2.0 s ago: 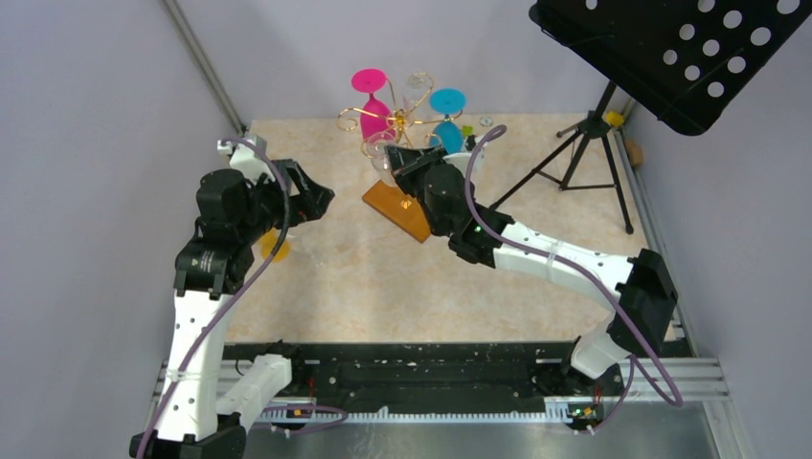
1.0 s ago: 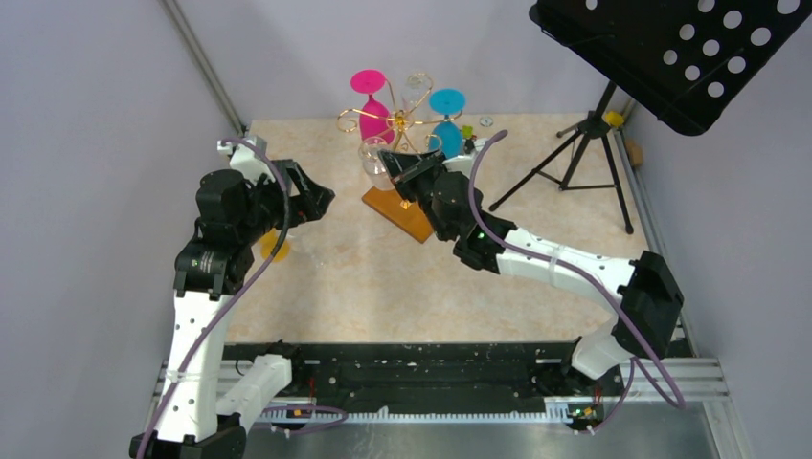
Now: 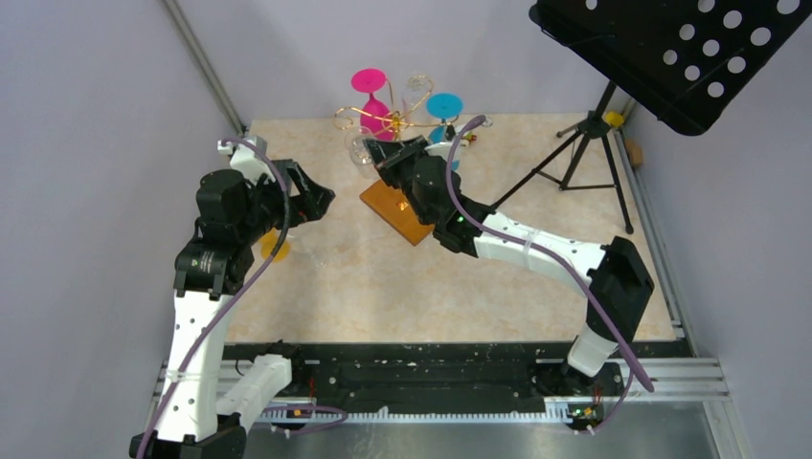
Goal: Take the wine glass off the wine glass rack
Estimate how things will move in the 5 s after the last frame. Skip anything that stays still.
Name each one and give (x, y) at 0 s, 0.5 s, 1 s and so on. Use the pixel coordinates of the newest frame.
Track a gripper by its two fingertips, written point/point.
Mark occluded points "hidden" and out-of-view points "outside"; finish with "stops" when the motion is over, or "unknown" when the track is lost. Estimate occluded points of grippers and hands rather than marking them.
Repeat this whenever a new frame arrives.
clear wine glass: (363, 152) (372, 149) (383, 151) (396, 161) (403, 170) (409, 183) (409, 200) (413, 180) (414, 170) (412, 165) (405, 164)
pink wine glass: (374, 108) (377, 105) (372, 110) (364, 118) stops
robot's left gripper: (298, 200)/(332, 192) (299, 201)/(332, 193) (299, 201)/(332, 193) (303, 205)/(336, 196) (306, 204)/(338, 196) (312, 205)/(342, 197) (351, 211)/(365, 198) (373, 194)/(367, 177) (388, 185)/(379, 172) (392, 180)/(379, 168) (385, 174)/(377, 171)
robot's right gripper: (367, 141)/(367, 142) (378, 136)/(378, 136) (389, 134)/(389, 135) (401, 144)/(401, 144) (411, 150)/(411, 151) (416, 165)/(416, 166) (422, 179)/(422, 179) (434, 164)/(434, 165) (437, 157)/(437, 158) (439, 152)/(438, 153) (444, 149)/(443, 149)

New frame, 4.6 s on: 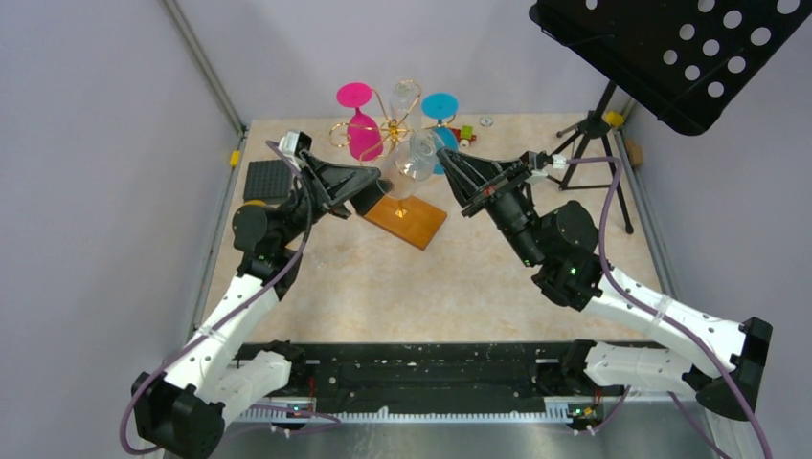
clear wine glass: (412, 164) (403, 164) (398, 163) (402, 174) (377, 216) (345, 244) (339, 250) stops
robot's left gripper: (393, 179)/(378, 169) (383, 172)/(377, 170) (378, 167)/(377, 167) (387, 165)/(387, 165) (384, 218)/(384, 218) (358, 250)/(358, 250) (354, 255)/(355, 255) (355, 249)/(355, 248) (348, 247)/(363, 244) (333, 222)/(364, 217) (314, 211)/(349, 207)
robot's right gripper: (441, 150)/(440, 150) (443, 152)/(442, 153) (445, 157)/(434, 169) (479, 161)/(470, 180) (521, 178)/(526, 195) (513, 196)/(531, 210) (516, 203)/(535, 218) (518, 206)/(535, 222) (519, 208)/(535, 225) (470, 181)/(492, 191) (467, 106)/(484, 119)

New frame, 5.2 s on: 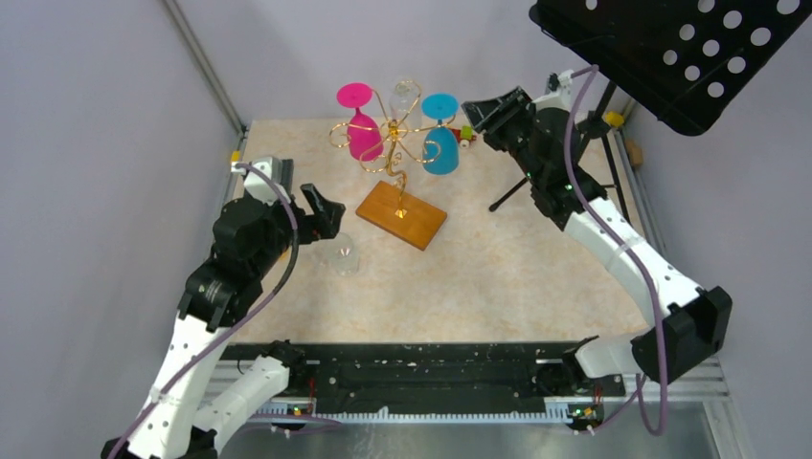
blue wine glass: (439, 134) (439, 134) (428, 134) (439, 134) (441, 129) (440, 129) (438, 131) (428, 124) (448, 129) (468, 134) (471, 186)
robot's left gripper: (308, 209)/(343, 206) (308, 209)/(344, 207) (311, 210)/(347, 208) (313, 211)/(349, 210) (315, 214)/(350, 212) (314, 214)/(350, 212) (314, 214)/(350, 212) (315, 214)/(351, 213) (320, 215)/(355, 214) (323, 216)/(357, 216) (372, 226)/(393, 235)
robot's right gripper: (466, 104)/(475, 112) (450, 104)/(459, 113) (453, 100)/(457, 105) (450, 93)/(454, 99) (450, 97)/(450, 98) (467, 96)/(468, 97) (458, 99)/(458, 99) (439, 93)/(439, 93) (454, 90)/(454, 91) (488, 101)/(488, 101) (499, 154)/(499, 155)

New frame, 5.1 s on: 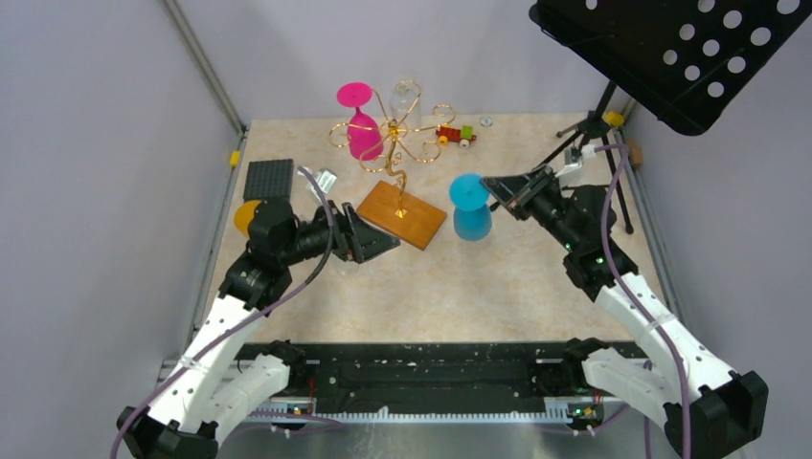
blue wine glass: (471, 207) (433, 267) (426, 266) (424, 258) (424, 246) (441, 226) (446, 216) (457, 218) (457, 212) (457, 205) (412, 235)
robot's left gripper: (382, 235)/(399, 239) (405, 246)/(418, 242) (416, 258)/(422, 255) (420, 258)/(420, 258) (419, 248)/(419, 248) (422, 224)/(422, 224) (409, 214)/(409, 214) (405, 209)/(396, 209) (376, 187)/(380, 203) (302, 192)/(338, 192) (279, 203)/(317, 200)
robot's right gripper: (484, 178)/(484, 178) (439, 241)/(439, 241) (430, 240)/(431, 240) (427, 237)/(430, 240) (462, 222)/(465, 226) (485, 221)/(487, 221) (484, 223)/(473, 212) (492, 231)/(491, 230) (486, 219)/(486, 219) (467, 211)/(468, 211) (415, 240)/(416, 240)

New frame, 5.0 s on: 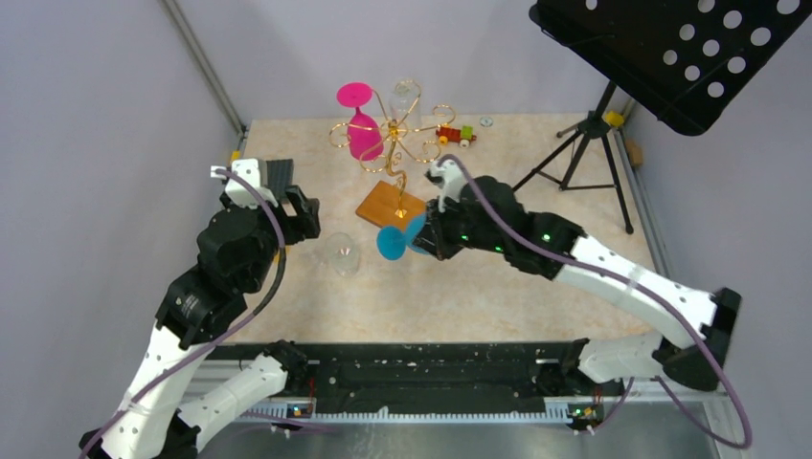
blue wine glass: (411, 236) hidden hidden (383, 256) stops
robot's left gripper: (279, 203)/(317, 200) (258, 209)/(297, 201) (250, 210)/(289, 199) (251, 211)/(290, 201) (259, 210)/(299, 202) (270, 192)/(311, 183) (294, 124)/(328, 110) (316, 111)/(339, 97) (335, 99)/(342, 90) (348, 92)/(349, 91) (348, 88)/(348, 88)
robot's right gripper: (414, 241)/(415, 240) (397, 269)/(398, 269) (385, 269)/(386, 268) (377, 272)/(382, 267) (369, 268)/(381, 258) (388, 236)/(406, 226) (412, 229)/(434, 221) (411, 237)/(432, 228) stops

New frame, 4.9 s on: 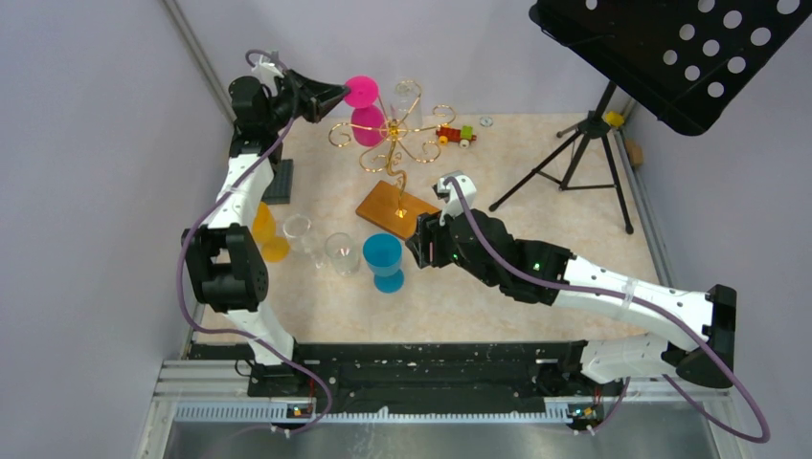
pink wine glass: (365, 112) (363, 105) (365, 107) (367, 105) (368, 101) (371, 103) (375, 109) (366, 115) (340, 116) (310, 103) (355, 104)
robot's left gripper: (348, 88)/(348, 88) (343, 81)/(343, 81) (348, 86)/(348, 86) (352, 82)/(352, 82) (353, 76)/(353, 76) (353, 78)/(353, 78) (361, 89)/(361, 89) (351, 89)/(351, 89) (316, 95)/(316, 95) (294, 83)/(294, 83) (316, 94)/(316, 94)
robot's right gripper: (408, 239)/(428, 231) (407, 239)/(427, 231) (406, 240)/(426, 232) (405, 241)/(425, 233) (403, 243)/(423, 235) (403, 243)/(423, 235) (403, 243)/(423, 235) (403, 243)/(423, 235) (402, 244)/(423, 235) (396, 248)/(424, 236) (409, 222)/(436, 206)

